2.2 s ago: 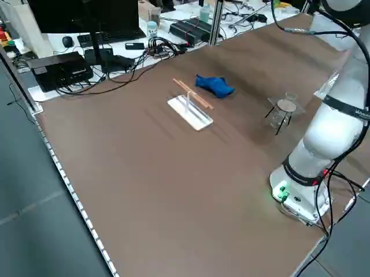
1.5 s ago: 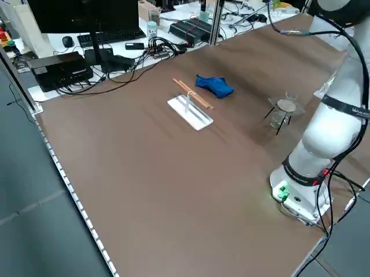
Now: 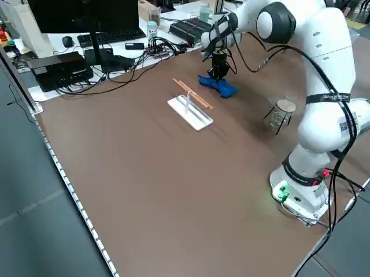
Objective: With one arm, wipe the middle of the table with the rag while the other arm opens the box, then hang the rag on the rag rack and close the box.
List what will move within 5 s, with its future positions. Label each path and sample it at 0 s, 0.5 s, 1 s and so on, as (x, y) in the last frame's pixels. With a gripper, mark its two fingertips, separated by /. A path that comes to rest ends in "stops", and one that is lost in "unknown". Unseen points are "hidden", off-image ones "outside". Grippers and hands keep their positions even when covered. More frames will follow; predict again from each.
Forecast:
blue rag: (219, 86) (232, 78) (245, 72) (252, 72) (260, 73) (266, 74) (266, 74) (266, 73) (256, 72) (250, 74) (244, 76)
robot's left gripper: (220, 83)/(216, 84) (223, 68)/(222, 68) (248, 69)/(247, 69) (257, 71)/(256, 71) (260, 73)/(259, 73) (268, 72)/(266, 72) (269, 73)/(268, 73) (266, 73)/(265, 73) (255, 72)/(254, 72) (247, 74)/(246, 74) (242, 76)/(241, 76)
robot's right gripper: (327, 31)/(327, 31) (330, 31)/(330, 31) (332, 30)/(332, 30) (332, 30)/(332, 30) (335, 25)/(335, 25) (343, 18)/(343, 18) (353, 18)/(353, 18) (349, 16)/(349, 16) (336, 17)/(336, 17) (327, 1)/(326, 1) outside

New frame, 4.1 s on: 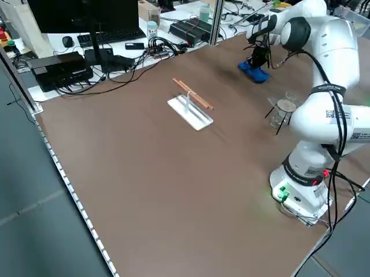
blue rag: (254, 72) (249, 74) (243, 77) (238, 80) (233, 82) (229, 83) (222, 76) (215, 63) (204, 66) (190, 79) (186, 86)
robot's left gripper: (253, 72)/(251, 72) (246, 74)/(245, 74) (240, 77)/(239, 77) (236, 80)/(235, 80) (234, 82)/(233, 82) (227, 84)/(226, 84) (222, 84)/(221, 84) (218, 62)/(217, 62) (200, 54)/(198, 55) (188, 75)/(187, 75) (183, 80)/(182, 81)
robot's right gripper: (332, 15)/(332, 15) outside outside outside outside stops

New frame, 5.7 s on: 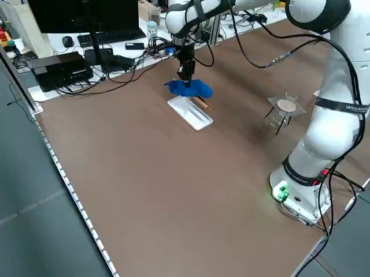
robot's left gripper: (190, 85)/(188, 86) (192, 82)/(186, 88) (191, 78)/(184, 86) (196, 27)/(185, 35) outside/(193, 1) outside/(215, 5) (230, 16)/(213, 21) (230, 5)/(213, 9) outside/(209, 3) stops
robot's right gripper: outside outside outside outside outside outside (364, 21)/(364, 21) (351, 20)/(351, 20) (341, 18)/(341, 18) (339, 20)/(339, 20) (335, 14)/(335, 13)

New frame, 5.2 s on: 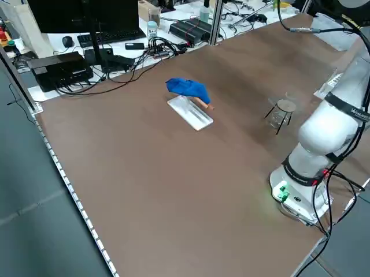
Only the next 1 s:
robot's right gripper: (335, 8)/(335, 7) outside outside

